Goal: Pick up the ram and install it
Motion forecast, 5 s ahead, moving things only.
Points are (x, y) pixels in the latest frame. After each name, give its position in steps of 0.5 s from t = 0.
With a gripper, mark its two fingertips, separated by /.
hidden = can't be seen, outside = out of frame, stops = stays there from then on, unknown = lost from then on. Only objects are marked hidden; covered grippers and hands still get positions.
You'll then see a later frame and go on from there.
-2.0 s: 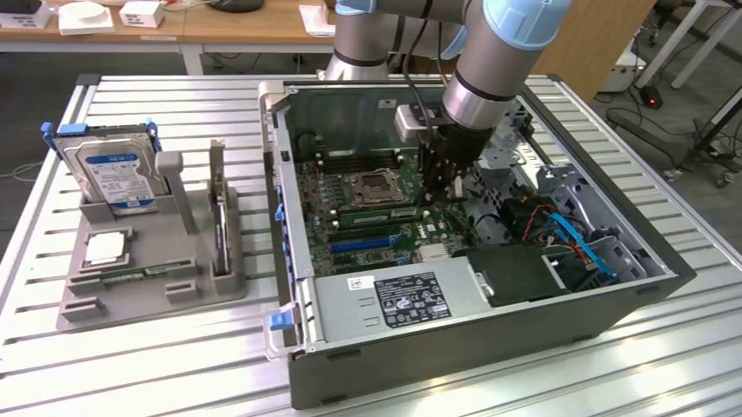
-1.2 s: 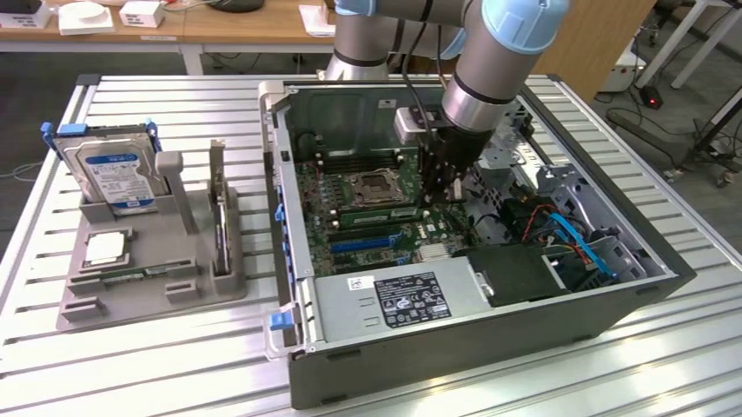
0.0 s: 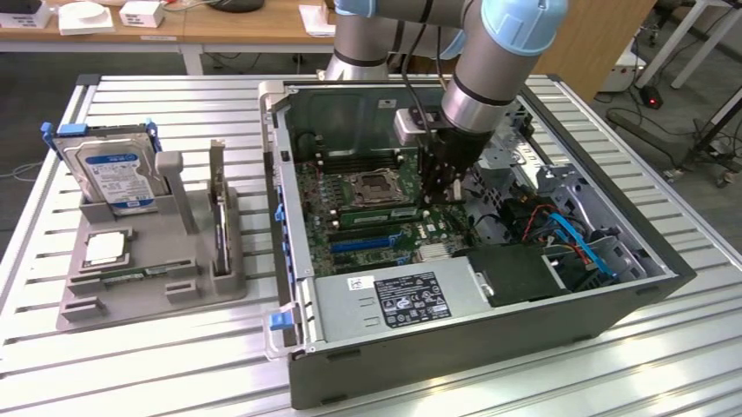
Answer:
gripper: (422, 206)/(422, 206) (422, 206)/(422, 206) (422, 206)/(422, 206) (422, 207)/(422, 207) (422, 207)/(422, 207) (423, 205)/(423, 205) (424, 202)/(424, 202) (424, 201)/(424, 201) (414, 203)/(414, 203) (401, 204)/(401, 204) (387, 205)/(387, 205)

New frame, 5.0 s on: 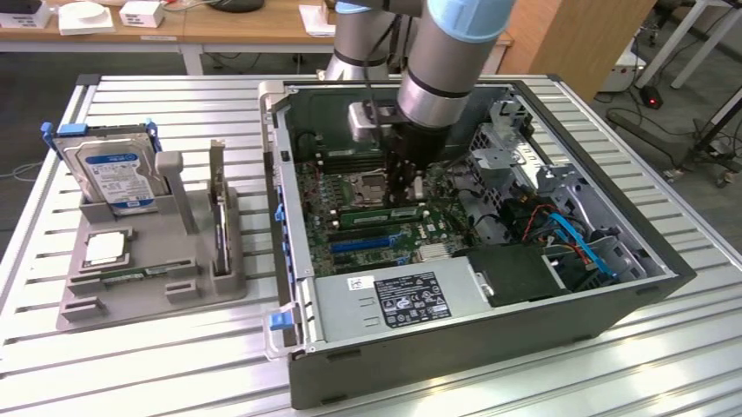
gripper: (387, 205)/(387, 205) (373, 207)/(373, 207) (367, 208)/(367, 208) (363, 208)/(363, 208) (356, 209)/(356, 209) (352, 209)/(352, 209) stops

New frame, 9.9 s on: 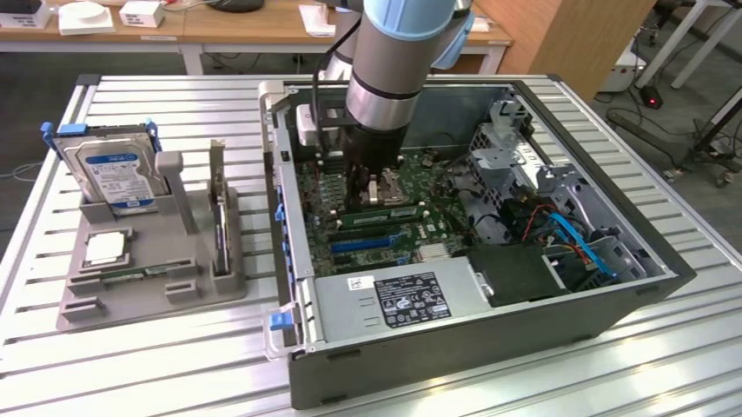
gripper: (352, 209)/(352, 209) (352, 207)/(352, 207) (352, 207)/(352, 207) (358, 206)/(358, 206) (365, 205)/(365, 205) (371, 205)/(371, 205) (378, 204)/(378, 204) (384, 203)/(384, 203) stops

